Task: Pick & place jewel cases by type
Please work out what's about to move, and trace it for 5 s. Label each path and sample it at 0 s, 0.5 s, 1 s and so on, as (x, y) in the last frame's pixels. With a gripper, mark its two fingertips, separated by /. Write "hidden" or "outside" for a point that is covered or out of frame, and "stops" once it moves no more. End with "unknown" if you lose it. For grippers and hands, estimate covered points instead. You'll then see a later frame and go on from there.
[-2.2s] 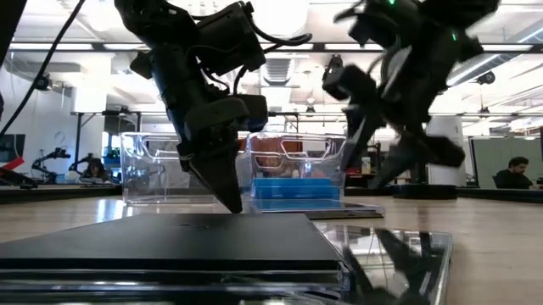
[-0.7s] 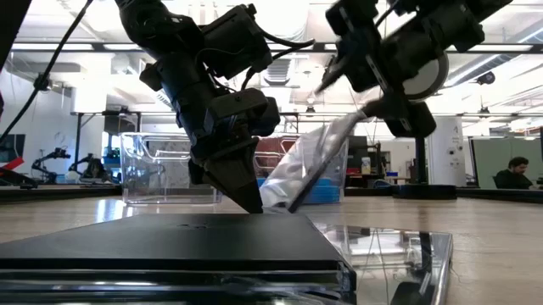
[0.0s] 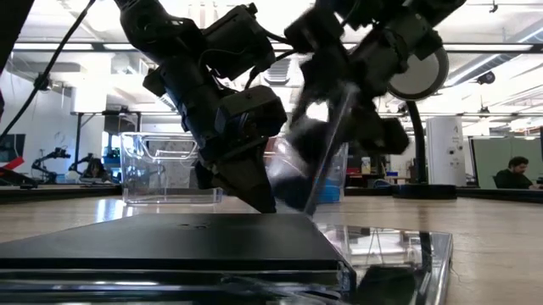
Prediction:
clear jewel case with black back: (312, 152) (304, 129) (220, 67) (184, 135) (176, 197) (176, 197) (176, 197) (176, 197) (176, 197) (176, 197) hidden
clear jewel case with black back: (174, 248) (174, 248) (174, 248) (174, 248) (174, 248) (174, 248) (174, 248) (191, 246) (187, 225) (198, 176) (189, 162)
clear jewel case with black back: (318, 264) (318, 264) (318, 264) (318, 264) (318, 264) (318, 264) (318, 264) (293, 267) (287, 265) (305, 257) (309, 256)
robot's left gripper: (251, 263)/(251, 263) (224, 190)/(224, 190) (142, 87)/(142, 87) (107, 101)/(107, 101) (99, 104)/(99, 104) (83, 104)/(83, 104) (62, 212)/(62, 211) (109, 252)/(109, 252) (150, 237)/(150, 237) (185, 215)/(185, 215) (205, 192)/(205, 192)
robot's right gripper: (288, 129)/(310, 156) (315, 111)/(316, 112) (225, 58)/(225, 58) (173, 118)/(179, 126) (250, 80)/(280, 97) outside/(350, 53) (268, 176)/(346, 207) (248, 205)/(314, 236) (255, 208)/(302, 227) (234, 120)/(266, 146) (206, 119)/(237, 148)

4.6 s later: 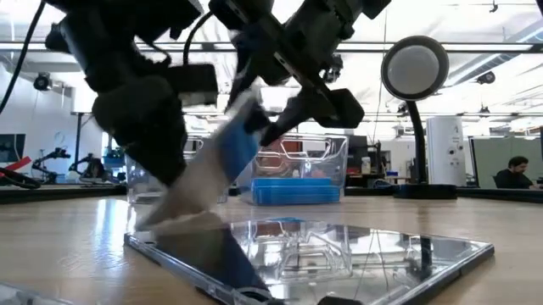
clear jewel case with black back: (200, 166) (187, 161) (172, 122) (183, 70) (210, 119) (226, 168) (226, 168) (226, 168) (187, 189) (177, 194) (177, 194)
robot's left gripper: (196, 200)/(196, 200) (204, 190)/(205, 190) (163, 145)/(163, 145) outside (100, 17)/(100, 16) (85, 52)/(85, 52) (100, 64)/(100, 64) (77, 36)/(77, 36) (82, 27)/(82, 27) (11, 6)/(10, 5) outside
robot's right gripper: (228, 114)/(261, 142) (209, 123)/(234, 146) (217, 114)/(218, 116) (222, 55)/(222, 56) (227, 86)/(232, 94) (211, 36)/(224, 61) (242, 58)/(261, 77) (246, 130)/(255, 137) (191, 75)/(192, 79) (267, 49)/(270, 52) outside

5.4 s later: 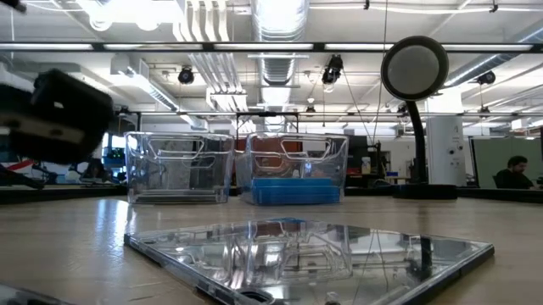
clear jewel case with black back: (309, 256) (347, 234) (365, 224) (367, 223) (367, 223) (367, 223) (367, 223) (390, 228) (395, 201) (399, 174) (431, 247)
clear jewel case with black back: (15, 298) (62, 246) (73, 218) (68, 213) stops
robot's left gripper: outside (65, 258)/(64, 258) (72, 89)/(72, 89) (150, 5)/(150, 4) (262, 118)/(266, 105) (303, 195)/(316, 183) (303, 215)/(317, 204) (307, 204)/(322, 185) (284, 185)/(291, 152) (257, 213)/(258, 186) (270, 219)/(275, 191)
robot's right gripper: outside outside outside (470, 89)/(481, 92) (495, 123)/outside (512, 197)/outside (419, 194)/(493, 241) (417, 185)/(482, 228) (426, 149)/(481, 192) (394, 78)/(439, 129) outside/(367, 56)

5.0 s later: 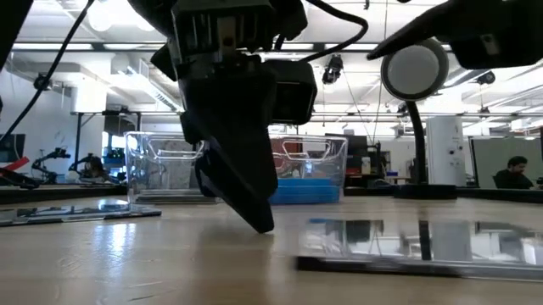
clear jewel case with black back: (176, 197) (176, 197) (176, 197) (176, 197) (176, 197) (176, 197) (176, 197) (176, 197) (176, 197) (188, 199) (204, 201)
clear jewel case with black back: (177, 194) (177, 194) (177, 194) (177, 194) (177, 194) (177, 194) (177, 194) (177, 194) (177, 194) (188, 195) (204, 197)
clear jewel case with black back: (431, 247) (451, 248) (439, 228) (426, 208) (410, 182) (383, 142) (361, 118) (296, 56) (225, 100) (191, 153) (204, 192)
clear plastic bin: (179, 168) (179, 168) (179, 168) (179, 168) (179, 168) (179, 168) (179, 168) (179, 168) (179, 168) (189, 167) (203, 166)
clear plastic bin with blue cases: (293, 169) (293, 169) (293, 169) (293, 169) (293, 169) (293, 169) (293, 169) (293, 169) (293, 169) (297, 169) (305, 169)
robot's left gripper: (270, 219)/(275, 191) (259, 215)/(269, 172) (306, 207)/(327, 168) (310, 259)/(333, 230) outside outside/(277, 301) (269, 285)/(283, 270) (146, 94)/(147, 78) (88, 49)/(92, 31) (56, 59)/(57, 39) (13, 122)/(11, 114)
robot's right gripper: outside/(367, 56) (529, 106)/outside outside (503, 212)/outside (412, 42)/(459, 102) (338, 56)/(385, 111) (373, 69)/(387, 87) (305, 17)/(306, 17) (221, 68)/(222, 68) (189, 139)/(200, 149) (210, 51)/(230, 68)

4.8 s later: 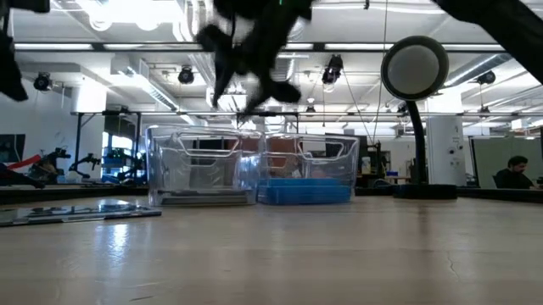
clear jewel case with black back: (68, 213) (68, 213) (74, 215) (79, 217) (82, 222) (87, 232) (89, 233) (91, 233) (110, 203) (117, 217) (123, 230)
robot's left gripper: (19, 94)/(16, 79) (20, 186)/(27, 181) (51, 199)/(64, 186) (102, 158)/(116, 154) (144, 210)/(161, 192) (50, 166)/(63, 143) outside outside/(3, 208) (61, 161)/(79, 121) (50, 146)/(64, 100) (36, 130)/(47, 79)
robot's right gripper: (218, 115)/(240, 128) (178, 5)/(212, 41) (118, 98)/(170, 132) (155, 116)/(201, 139) (164, 123)/(210, 145) (188, 114)/(241, 146) (158, 177)/(211, 209) (147, 196)/(204, 235) (152, 197)/(215, 245) (156, 204)/(215, 248) (219, 197)/(264, 230)

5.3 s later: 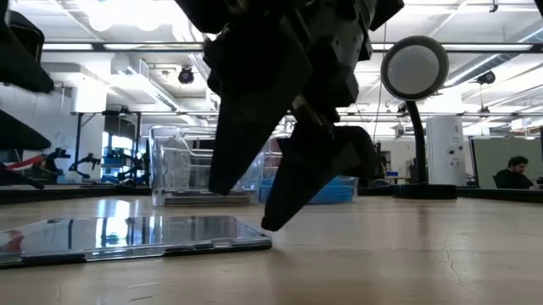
clear jewel case with black back: (127, 238) (127, 238) (127, 238) (118, 212) (109, 187) (106, 186) (108, 201) (110, 216) (177, 131) (199, 55) (197, 123)
robot's left gripper: (42, 137)/(51, 89) (118, 205)/(132, 186) (135, 209)/(145, 189) (123, 216)/(132, 186) (101, 61)/outside (113, 111)/(110, 33) (83, 210)/(90, 166) (145, 166)/(150, 146) (174, 116)/(174, 116) (176, 49)/(176, 49) (188, 119)/(188, 119)
robot's right gripper: (220, 194)/(266, 227) (177, 85)/(277, 188) (138, 202)/(230, 262) (132, 211)/(213, 262) (173, 241)/(256, 283) (164, 237)/(241, 276) (163, 233)/(242, 274) (186, 215)/(258, 252) (335, 73)/(371, 99) (380, 30)/(405, 56) (384, 76)/(414, 100)

